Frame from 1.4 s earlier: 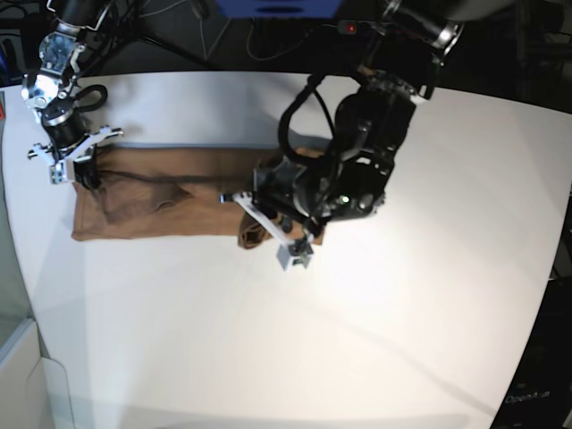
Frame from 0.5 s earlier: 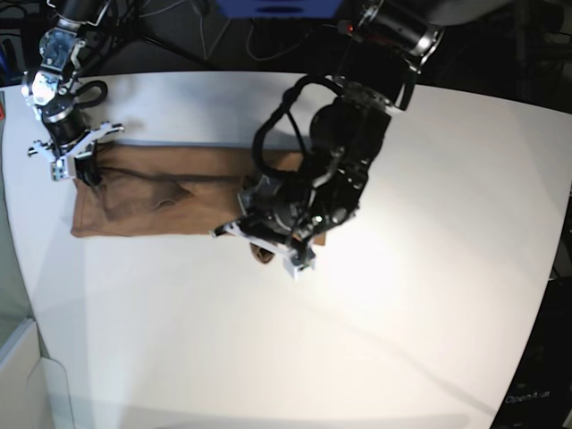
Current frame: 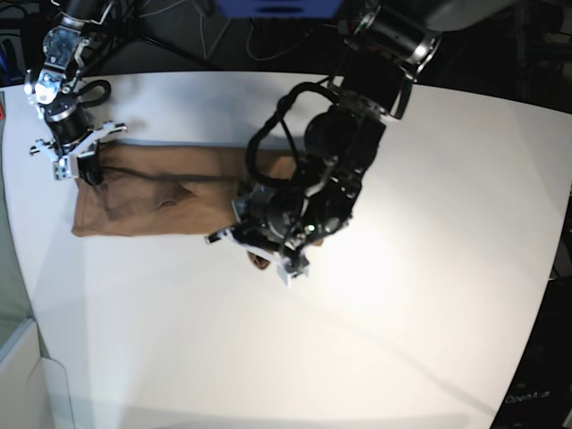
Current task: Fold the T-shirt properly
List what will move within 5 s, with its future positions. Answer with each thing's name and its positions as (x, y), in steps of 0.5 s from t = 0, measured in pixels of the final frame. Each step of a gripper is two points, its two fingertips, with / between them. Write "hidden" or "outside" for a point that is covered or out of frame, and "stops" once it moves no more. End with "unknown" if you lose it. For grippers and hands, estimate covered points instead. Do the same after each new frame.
robot's left gripper: (253, 223)/(249, 224) (255, 216)/(230, 223) (290, 216)/(266, 223) (339, 200)/(337, 201) (345, 202)/(343, 203) (347, 195)/(345, 196) (354, 190)/(353, 191) stops
robot's right gripper: (99, 182)/(97, 183) (100, 182)/(97, 183) (99, 183)/(97, 183) (96, 184)/(94, 184) (71, 205)/(67, 206) (73, 206)/(58, 208) (57, 186)/(45, 183) (86, 190)/(72, 187) (76, 215)/(61, 213) (95, 208)/(58, 204) (114, 199)/(77, 195)

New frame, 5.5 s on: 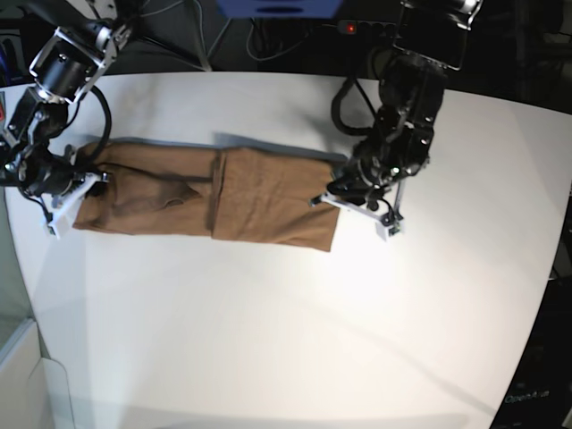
brown T-shirt: (206, 194) (214, 203) (249, 198) (273, 196) (280, 195) (282, 195) (282, 195) (278, 194) (274, 194) stops
robot's left gripper: (356, 188)/(354, 188) (355, 186)/(354, 186) (356, 176)/(354, 177) (356, 176)/(354, 177) (354, 172)/(353, 173) (354, 175)/(352, 176) (355, 175)/(354, 176) (348, 175)/(346, 176) (343, 185)/(341, 185) (371, 171)/(370, 172) (365, 167)/(364, 168)
robot's right gripper: (104, 193)/(101, 193) (103, 219)/(99, 220) (183, 221)/(179, 223) (258, 217)/(255, 220) (294, 202)/(291, 205) (317, 190)/(314, 193) (323, 187)/(310, 200) (327, 179)/(305, 203) (308, 198)/(303, 204) (223, 253)/(222, 253) (224, 253)/(223, 254)

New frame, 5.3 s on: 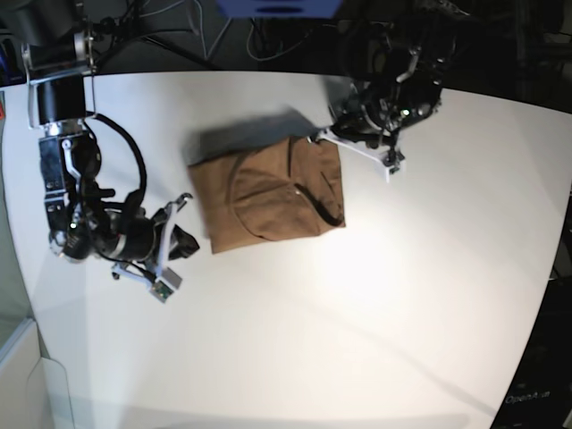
brown T-shirt: (272, 192) (262, 206) (259, 224) (273, 222) (273, 222) (273, 222) (274, 220) (280, 216) (288, 212) stops
robot's left gripper: (345, 134)/(343, 134) (333, 152)/(332, 153) (385, 229)/(384, 229) (396, 227)/(395, 227) (399, 190)/(398, 191) (409, 211)/(408, 212) (380, 228)/(378, 229) (367, 246)/(365, 247) (352, 247)/(351, 248) (365, 261)/(363, 262) (430, 193)/(428, 194)
robot's right gripper: (202, 251)/(201, 251) (182, 238)/(181, 239) (198, 191)/(198, 192) (265, 148)/(265, 149) (204, 166)/(203, 166) (144, 219)/(143, 220) (190, 219)/(190, 220) (225, 188)/(224, 189) (240, 171)/(240, 172) (231, 163)/(230, 164) (152, 157)/(151, 158)

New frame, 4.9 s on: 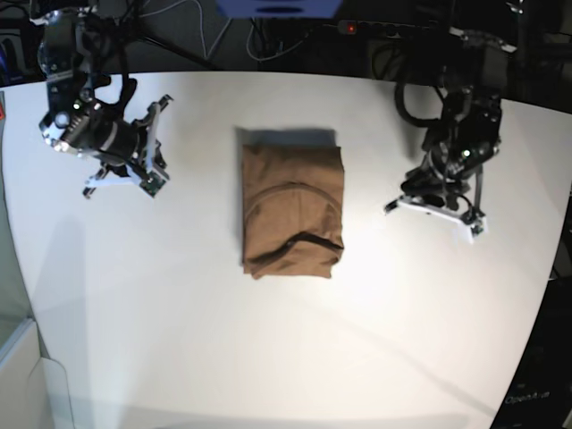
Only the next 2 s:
robot's left gripper: (425, 212)/(423, 213) (448, 112)/(446, 112) (447, 22)/(445, 23) outside (380, 21)/(378, 21)
robot's right gripper: (166, 169)/(166, 169) (121, 75)/(121, 76) (135, 5)/(134, 5) outside (175, 2)/(174, 2)

